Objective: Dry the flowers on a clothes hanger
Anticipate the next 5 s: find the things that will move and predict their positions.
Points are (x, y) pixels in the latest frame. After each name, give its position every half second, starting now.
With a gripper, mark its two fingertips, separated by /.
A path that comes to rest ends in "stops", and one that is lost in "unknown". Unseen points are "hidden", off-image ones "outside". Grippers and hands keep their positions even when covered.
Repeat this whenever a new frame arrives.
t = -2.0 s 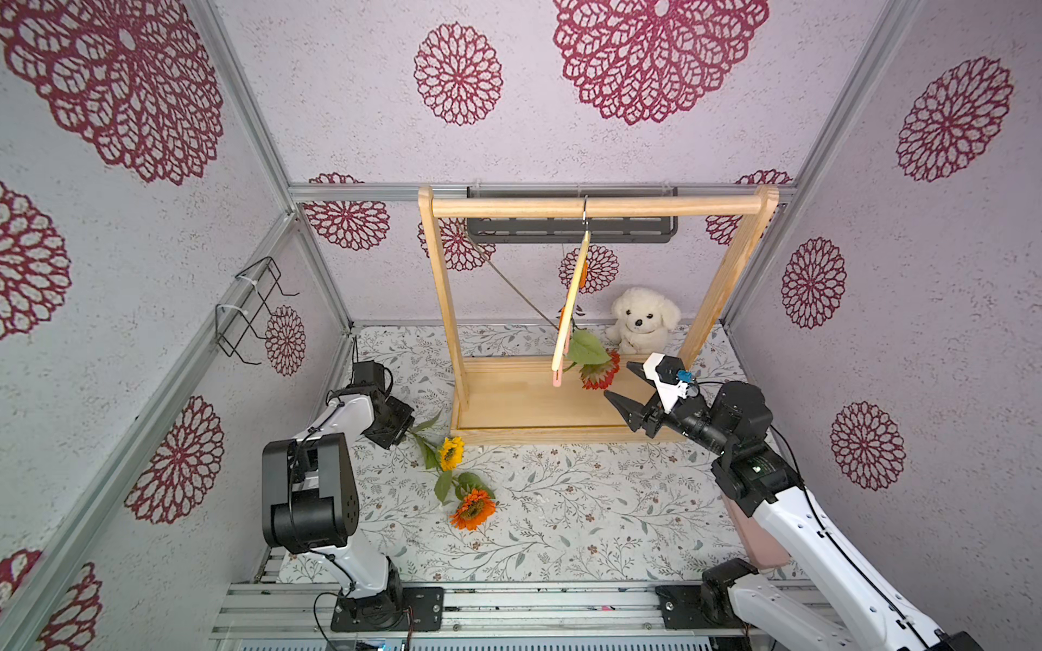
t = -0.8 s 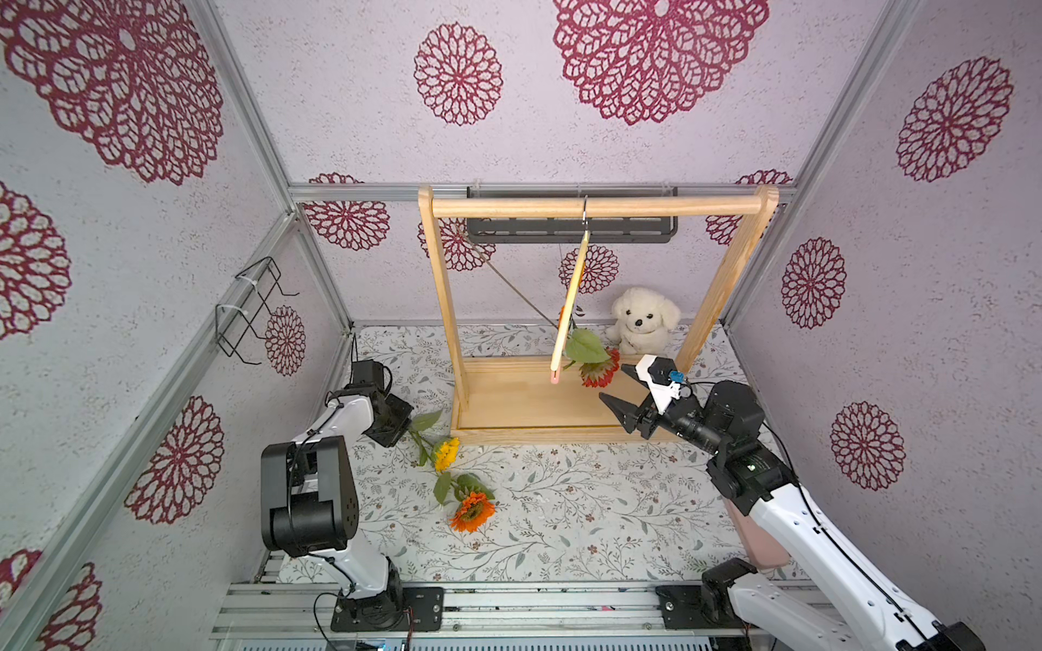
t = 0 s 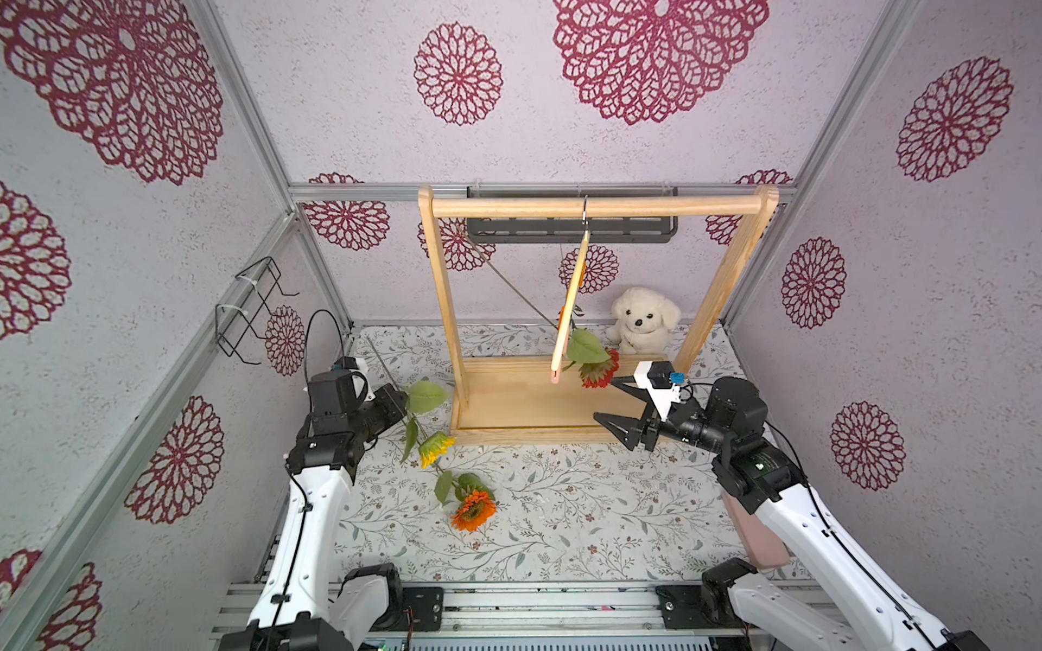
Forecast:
yellow sunflower: (420, 415) (488, 407) (526, 368) (537, 345) stops
robot's left gripper: (407, 397)/(408, 396) (481, 382)/(483, 382) (517, 346)/(518, 346) (520, 328)/(521, 328) stops
robot's right gripper: (594, 415)/(610, 382) (597, 360)/(607, 340) (577, 337)/(584, 324) (562, 329)/(567, 317) (559, 329)/(564, 320) (560, 327)/(562, 322) (557, 328)/(565, 316) (550, 330)/(556, 319) stops

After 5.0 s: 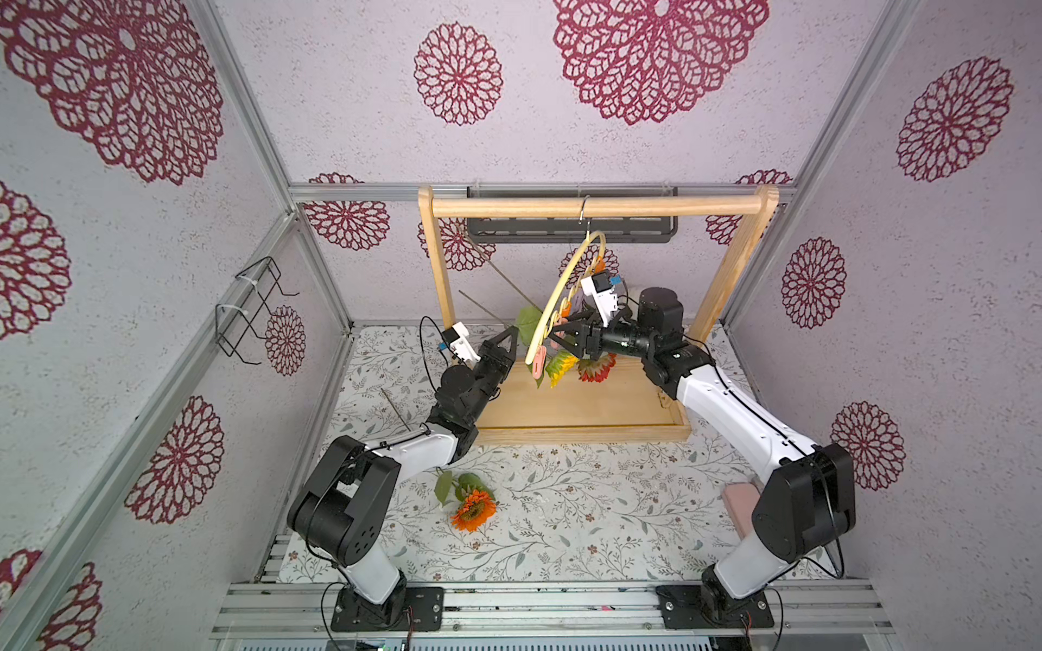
yellow sunflower: (539, 342) (546, 343) (553, 344) (556, 348) stops
robot's left gripper: (516, 330)/(517, 330) (517, 328)/(518, 328) (532, 327)/(532, 326) (535, 330)/(535, 329) stops

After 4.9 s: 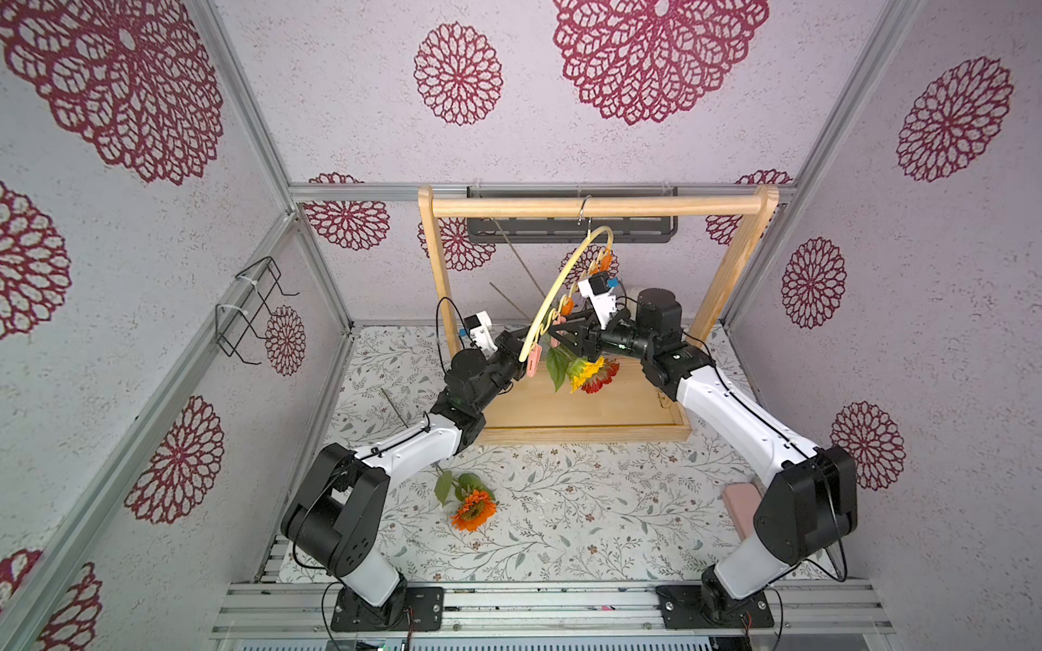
orange flower: (456, 483) (456, 483) (456, 483) (456, 483) (456, 483) (456, 483) (456, 483) (449, 485) (441, 459) (457, 436) (488, 417)
robot's left gripper: (542, 329)/(542, 328) (542, 330)/(544, 324) (532, 329)/(538, 315) (491, 359)/(504, 337) (412, 410)/(435, 379) (398, 459)/(420, 440) (412, 453)/(425, 444) (415, 445)/(417, 444) (405, 428)/(406, 426) (423, 380)/(425, 380) (467, 357)/(469, 358)
robot's right gripper: (548, 330)/(555, 322) (547, 338)/(558, 327) (556, 341)/(569, 327) (592, 352)/(608, 336) (620, 402)/(641, 370) (621, 411)/(644, 378) (620, 406)/(641, 375) (620, 403)/(641, 372) (617, 399)/(637, 366) (600, 400)/(605, 369) (562, 376)/(574, 354)

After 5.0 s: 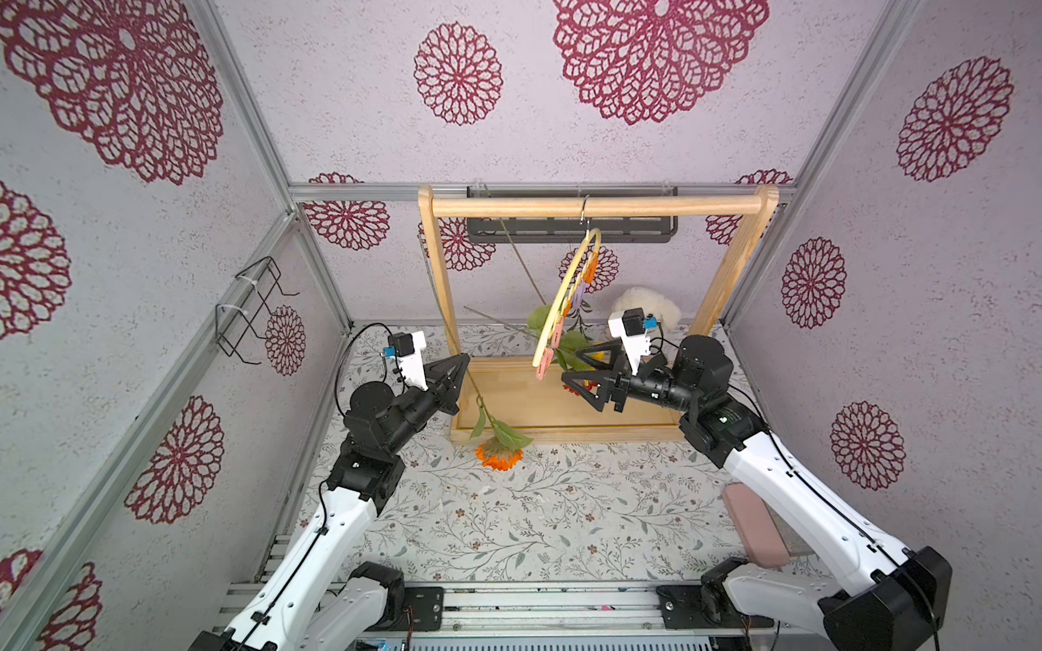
orange flower: (488, 417) (513, 404) (524, 392) (531, 389) (536, 387) (549, 389) (556, 394) (558, 397) (563, 394) (562, 394) (554, 384)
robot's left gripper: (467, 357)/(469, 358) (492, 348)/(493, 349) (489, 336)/(491, 336) (490, 333)/(491, 333) (493, 331)/(494, 331) (508, 333)/(509, 333) (516, 337)/(517, 337) (517, 337)/(518, 337) (519, 336)/(520, 336) (517, 336)/(520, 336) (498, 333)/(510, 332)
robot's right gripper: (562, 376)/(574, 354) (538, 372)/(551, 353) (536, 360)/(544, 350) (536, 360)/(545, 350) (538, 358)/(543, 352) (538, 356)/(542, 351) (538, 353)/(542, 348) (538, 352)/(542, 347) (538, 354)/(543, 347) (537, 358)/(548, 343) (547, 375)/(562, 354)

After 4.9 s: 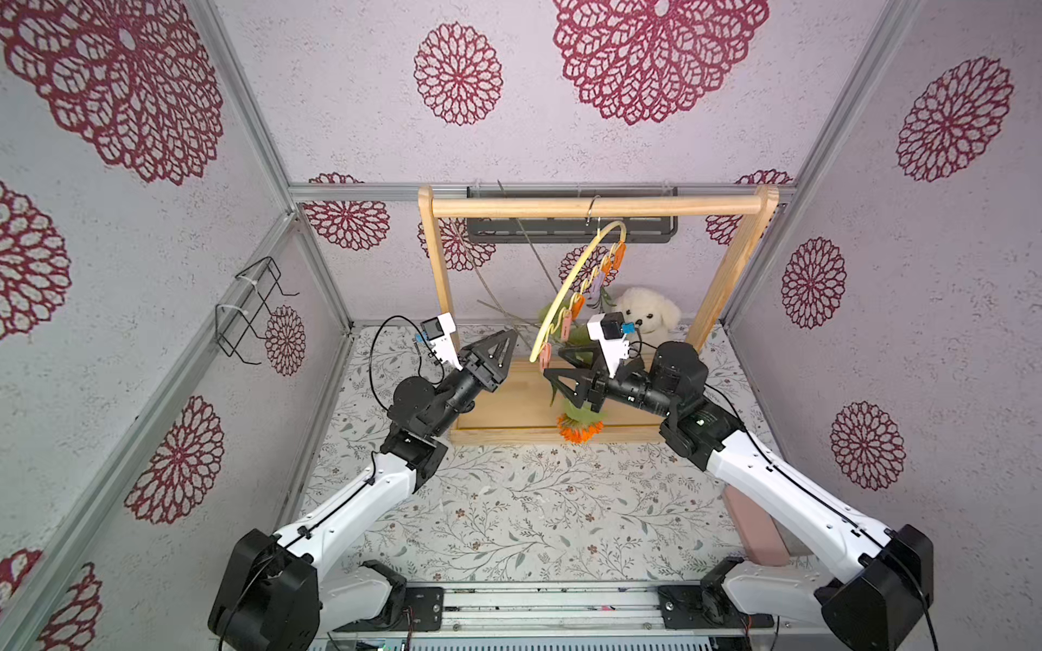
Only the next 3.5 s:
orange flower: (558, 386) (537, 379) (560, 389) (547, 395) (552, 400) stops
robot's left gripper: (505, 333)/(514, 333) (442, 346)/(472, 339) (349, 425)/(384, 394) (371, 435)/(412, 426) (372, 402)/(412, 398) stops
robot's right gripper: (544, 371)/(558, 352) (579, 398)/(602, 365) (640, 415)/(684, 402) (688, 422)/(733, 430) (676, 417)/(719, 421) (660, 413)/(702, 414) stops

